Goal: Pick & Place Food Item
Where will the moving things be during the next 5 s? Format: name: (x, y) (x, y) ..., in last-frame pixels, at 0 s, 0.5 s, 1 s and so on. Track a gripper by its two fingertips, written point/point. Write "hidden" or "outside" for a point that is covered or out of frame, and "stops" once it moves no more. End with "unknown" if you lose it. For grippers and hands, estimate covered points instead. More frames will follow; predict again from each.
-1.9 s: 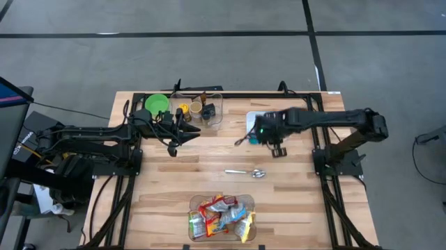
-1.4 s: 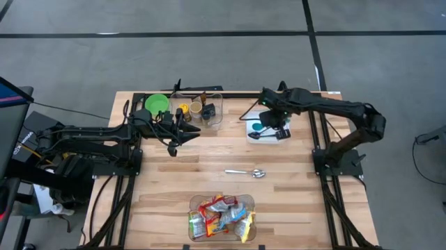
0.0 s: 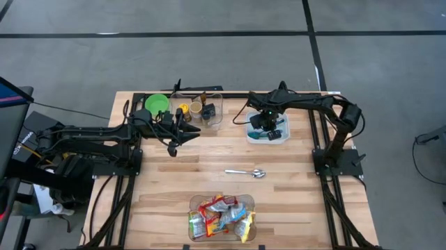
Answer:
robot's right gripper: (264, 130)/(264, 128) (266, 131)/(265, 129) (266, 133)/(265, 130) (269, 157)/(268, 154) (260, 164)/(259, 162) (255, 164)/(255, 162) (250, 153)/(250, 151) (245, 162)/(245, 160) (244, 170)/(244, 168) stops

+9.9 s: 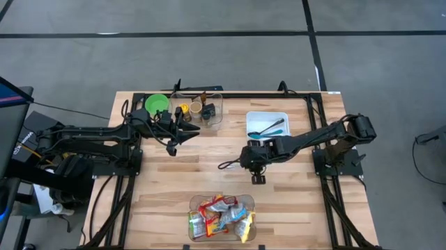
silver metal spoon: (248, 165) (248, 159) (256, 144) (264, 133) (269, 125) (271, 123) (271, 124) (270, 126) stops
robot's right gripper: (246, 167)/(246, 166) (244, 160)/(244, 159) (256, 146)/(256, 145) (267, 135)/(267, 135) (272, 123)/(272, 123) (271, 121)/(271, 121) (269, 123)/(269, 122) (269, 125)/(269, 125) stops

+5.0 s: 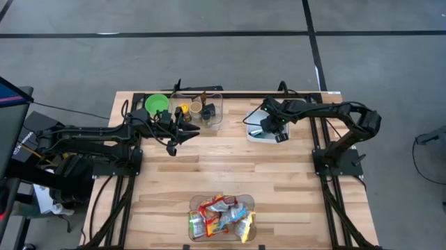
robot's right gripper: (269, 128)/(268, 125) (268, 127)/(268, 122) (268, 127)/(268, 121) (263, 123)/(264, 119) (263, 123)/(264, 119) (265, 122)/(265, 122) (268, 124)/(268, 123) (258, 119)/(259, 118) (271, 103)/(271, 102) (291, 101)/(291, 99) (298, 111)/(298, 109)

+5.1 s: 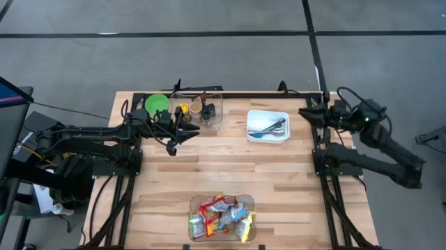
robot's left gripper: (200, 129)/(200, 133) (200, 129)/(200, 133) (200, 128)/(199, 132) (200, 128)/(199, 132) (198, 124)/(197, 128) (179, 111)/(179, 115) (153, 107)/(153, 111) (143, 113)/(143, 117) (144, 116)/(144, 121) (157, 116)/(158, 120) (167, 119)/(168, 122)
robot's right gripper: (298, 112)/(298, 110) (295, 117)/(295, 115) (303, 115)/(303, 113) (302, 112)/(303, 110) (296, 112)/(297, 110) (292, 115)/(293, 113) (292, 116)/(292, 114) (291, 116)/(292, 115) (290, 118)/(290, 116) (287, 119)/(287, 117) (284, 123)/(285, 122)

